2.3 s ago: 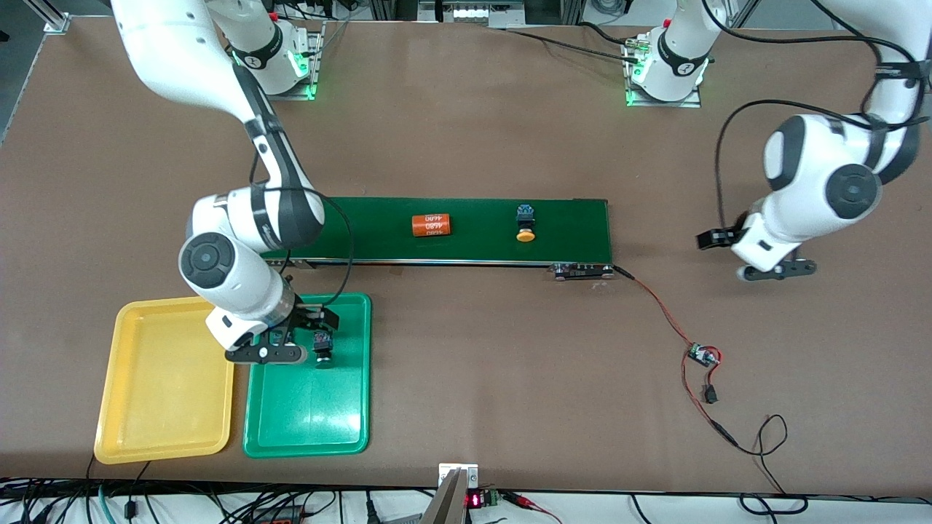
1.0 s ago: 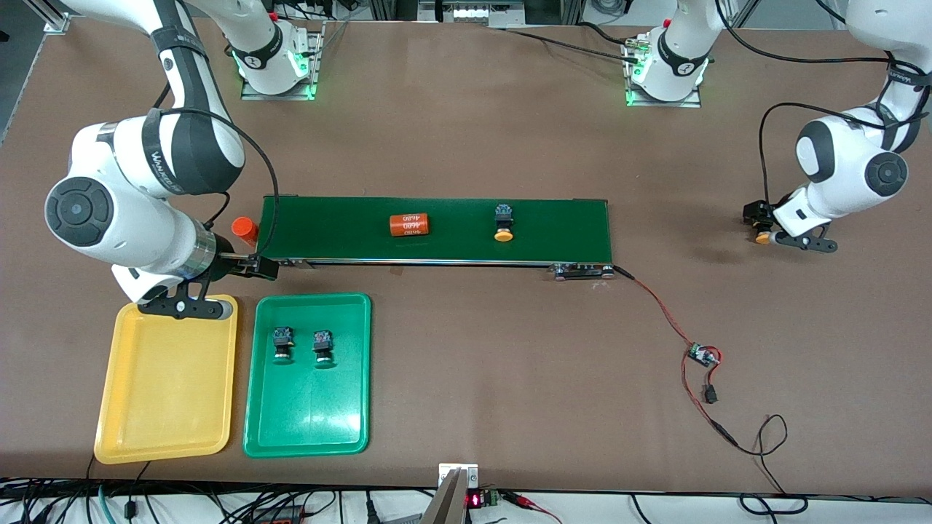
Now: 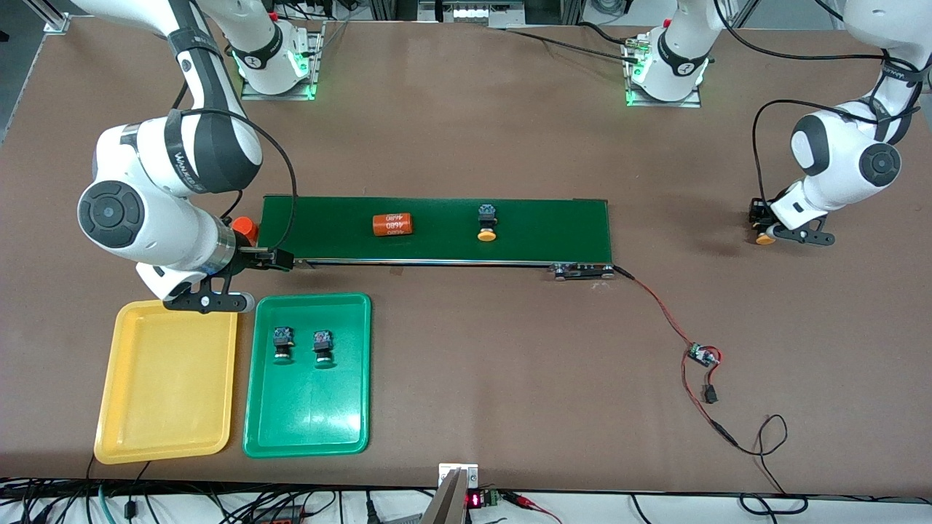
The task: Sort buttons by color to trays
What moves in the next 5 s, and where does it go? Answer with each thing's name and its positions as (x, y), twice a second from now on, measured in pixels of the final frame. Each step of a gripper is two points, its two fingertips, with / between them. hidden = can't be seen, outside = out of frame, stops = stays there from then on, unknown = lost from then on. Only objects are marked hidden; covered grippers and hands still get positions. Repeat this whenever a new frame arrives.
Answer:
yellow push button: (486, 223) (478, 223) (469, 223) (460, 223) (452, 223) (444, 223) hidden hidden hidden hidden hidden
yellow push button: (763, 227) hidden hidden hidden hidden hidden (545, 230) (540, 229) (532, 229) (526, 229) (518, 229)
orange cylinder with white lettering: (392, 224) (384, 224) (375, 224) (367, 224) (358, 224) (350, 224) (342, 224) (334, 224) (327, 223) (319, 223) (312, 223)
robot's left gripper: (752, 219)/(768, 221) (766, 219)/(783, 222) (715, 229)/(733, 234) (614, 224)/(633, 228) (555, 219)/(572, 223) (542, 218)/(559, 220) (537, 218)/(564, 221) (549, 224)/(589, 227) (632, 229)/(678, 231) (731, 233)/(780, 239) (787, 220)/(843, 225)
robot's right gripper: (238, 265)/(284, 266) (238, 258)/(284, 259) (271, 239)/(317, 240) (326, 230)/(370, 231) (372, 218)/(414, 221) (392, 221)/(433, 225) (407, 221)/(447, 225) (409, 216)/(447, 221) (410, 214)/(437, 218) (411, 224)/(427, 226) (322, 281)/(340, 285)

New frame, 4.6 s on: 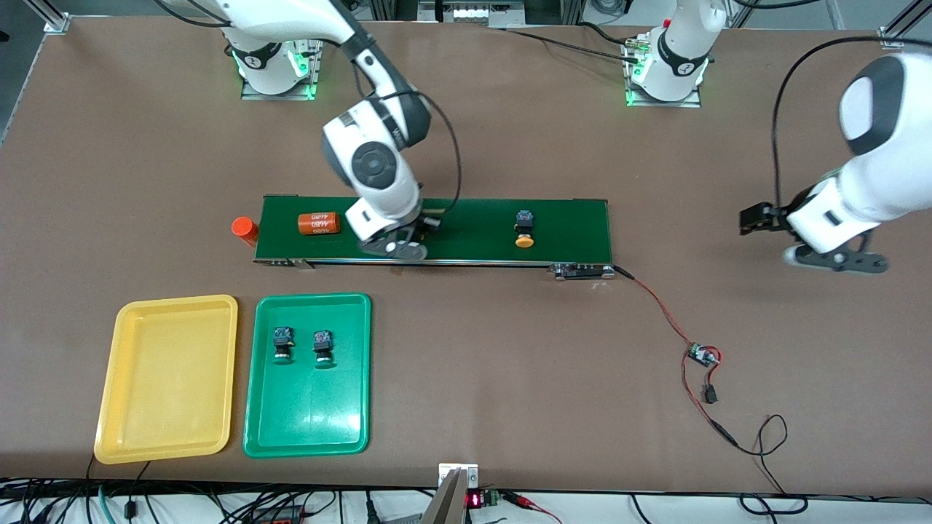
yellow push button: (524, 229) (516, 229) (508, 229) (500, 229) (492, 229) (483, 229) (475, 229) (467, 229) (459, 229) (451, 229) (442, 228)
orange cylinder with white lettering: (317, 223) (311, 223) (303, 223) (295, 223) (287, 223) (278, 222) (270, 222) (261, 227) (245, 241) (236, 249) hidden
orange cylinder: (245, 230) hidden hidden hidden (245, 230) (245, 230) (245, 230) (244, 228) (244, 224) (244, 214) (245, 204)
robot's left gripper: (745, 229)/(795, 235) (793, 218)/(850, 222) (795, 214)/(853, 219) (795, 215)/(854, 221) (795, 215)/(853, 220) (794, 214)/(853, 220) (792, 212)/(851, 217) (785, 211)/(844, 218) (789, 208)/(848, 215) (779, 207)/(838, 215) (778, 207)/(837, 215)
robot's right gripper: (402, 234)/(418, 237) (299, 290)/(317, 294) (213, 315)/(232, 314) (184, 334)/(203, 331) (186, 343)/(205, 339) (185, 349)/(217, 343) (193, 322)/(236, 317) (224, 301)/(269, 296) (230, 289)/(274, 284) (244, 273)/(287, 270) (270, 251)/(313, 250)

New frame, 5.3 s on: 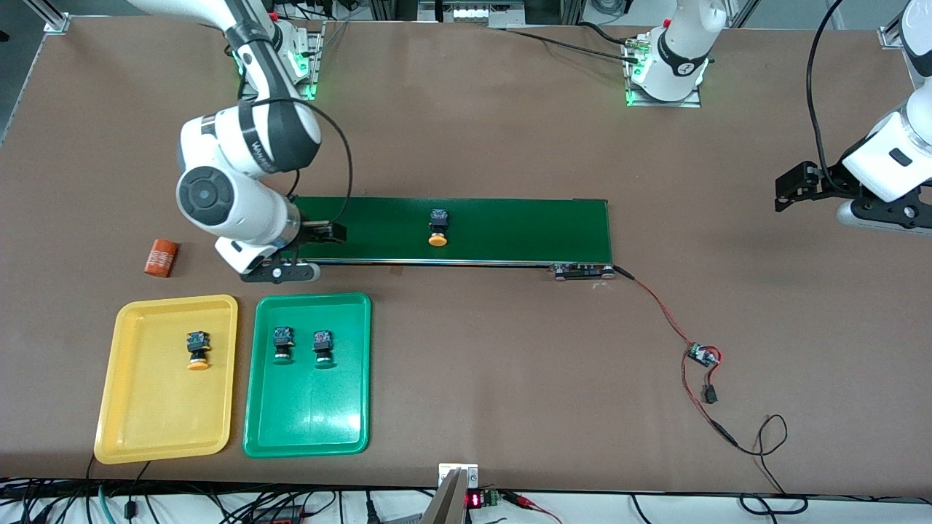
yellow push button: (438, 227) (429, 227) (420, 227) (413, 227) hidden hidden hidden hidden (236, 314) (179, 327) (155, 343)
orange cylinder with white lettering: (160, 258) (131, 253) (111, 252) (96, 251) (91, 250) (95, 250) (101, 250) (105, 250) (105, 250) hidden hidden
robot's right gripper: (295, 241)/(337, 239) (338, 226)/(380, 228) (369, 213)/(410, 217) (386, 212)/(426, 216) (377, 216)/(417, 220) (378, 216)/(415, 220) (384, 222)/(400, 224) (344, 260)/(361, 264) (244, 301)/(262, 302) (180, 319)/(199, 318) (135, 338)/(155, 334)

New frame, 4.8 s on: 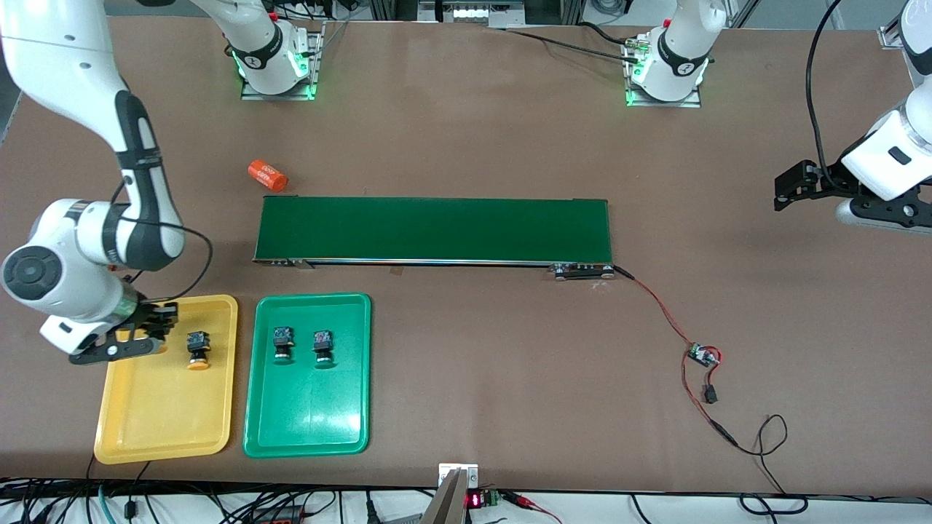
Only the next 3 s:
yellow push button: (151, 335) (159, 352) (162, 360) stops
robot's right gripper: (147, 327)/(167, 324) (150, 347)/(169, 342) (154, 355)/(172, 350) (144, 357)/(180, 347) (130, 318)/(176, 309) (84, 242)/(141, 238) (19, 180)/(77, 182)

